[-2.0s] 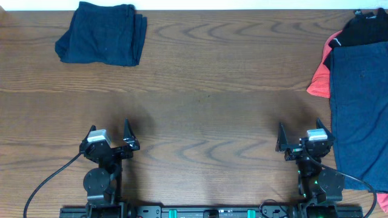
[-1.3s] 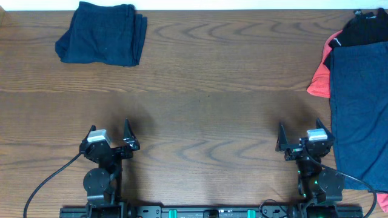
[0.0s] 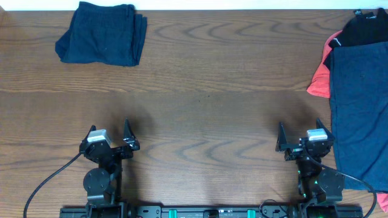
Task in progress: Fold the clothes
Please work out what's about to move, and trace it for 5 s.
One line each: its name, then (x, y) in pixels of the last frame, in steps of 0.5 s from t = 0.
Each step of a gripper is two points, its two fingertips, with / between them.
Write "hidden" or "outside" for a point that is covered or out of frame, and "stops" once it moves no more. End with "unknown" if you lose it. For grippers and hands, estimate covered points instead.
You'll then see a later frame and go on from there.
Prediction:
robot's right gripper: (281, 123)/(315, 119) (281, 123)/(315, 119) (281, 123)/(315, 119) (252, 142)/(273, 126) (250, 149)/(266, 128) (261, 129)/(284, 106) (281, 54)/(315, 55) (332, 30)/(369, 33) (333, 54)/(364, 55) (332, 59)/(359, 59) (338, 63)/(363, 63)

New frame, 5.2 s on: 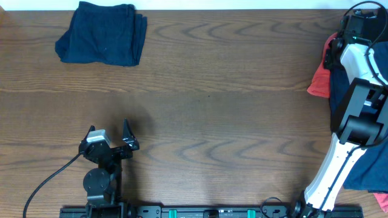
navy blue shorts: (363, 116) (363, 116) (363, 116) (363, 116) (360, 112) (358, 108) (298, 107) (244, 111) (223, 125) (218, 127) (218, 127)
robot's right gripper: (337, 63)/(362, 65) (330, 61)/(357, 63) (335, 62)/(351, 63) (343, 63)/(343, 63) (350, 59)/(350, 59) (336, 39)/(336, 39) (238, 43)/(238, 43) (172, 95)/(172, 95) (150, 124)/(171, 115) (218, 100)/(238, 98) (275, 103)/(275, 103)

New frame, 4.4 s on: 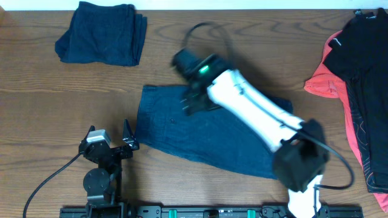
robot's left gripper: (94, 126)/(126, 120) (95, 126)/(125, 120) (94, 126)/(126, 120) (94, 126)/(126, 120) (94, 126)/(125, 120) (94, 126)/(126, 120) (94, 126)/(125, 120) (117, 122)/(146, 125) (111, 110)/(144, 114) (118, 103)/(148, 103) (125, 101)/(152, 99)
robot's right gripper: (199, 108)/(222, 103) (269, 97)/(270, 97) (276, 121)/(276, 121) (274, 112)/(274, 112) (276, 104)/(276, 104) (276, 101)/(304, 112) (278, 118)/(308, 130) (285, 109)/(315, 122) stops

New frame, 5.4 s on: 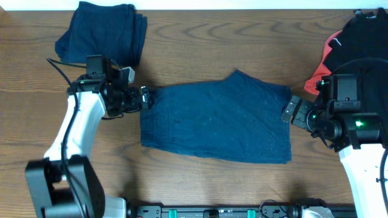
navy blue shorts: (219, 120) (219, 120) (219, 120) (219, 120) (221, 120) (224, 119) (206, 123) (183, 121) (184, 121) (191, 122) (194, 123)
robot's left gripper: (129, 106)/(153, 101) (125, 114)/(148, 107) (131, 125)/(152, 116) (137, 125)/(158, 117) (150, 122)/(165, 116) (161, 122)/(161, 122) (139, 119)/(139, 119) (120, 107)/(120, 107) (139, 105)/(140, 105) (168, 101)/(169, 101) (185, 108)/(186, 108)

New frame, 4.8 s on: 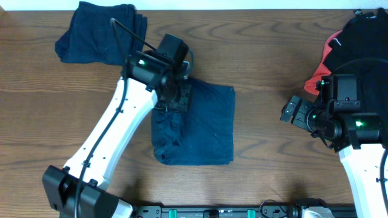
navy blue shorts: (193, 123) (194, 123) (195, 123) (196, 122) (196, 122) (196, 122) (196, 122) (196, 122) (197, 122) (199, 111) (196, 84)
robot's left gripper: (180, 105)/(181, 105) (192, 113)/(193, 114) (199, 120)/(200, 120) (194, 122)/(208, 126) (196, 119)/(212, 123) (145, 111)/(169, 108) (143, 119)/(166, 113) (151, 124)/(172, 117) (166, 118)/(181, 113) (174, 106)/(174, 106) (170, 78)/(171, 78)

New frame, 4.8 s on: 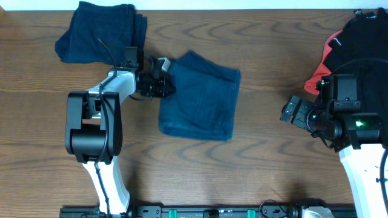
navy blue shorts: (199, 97) (190, 64) (177, 38) (161, 28) (151, 26) (138, 25) (124, 27) (113, 30) (106, 33) stops
robot's left gripper: (174, 88)/(174, 88) (163, 57)/(164, 57) (153, 29)/(154, 29) (137, 15)/(138, 15) (131, 14)/(132, 13) (120, 15)/(120, 15) (106, 14)/(107, 13) (89, 25)/(90, 25) (76, 42)/(81, 35) (72, 53)/(89, 33) (108, 47)/(109, 47)

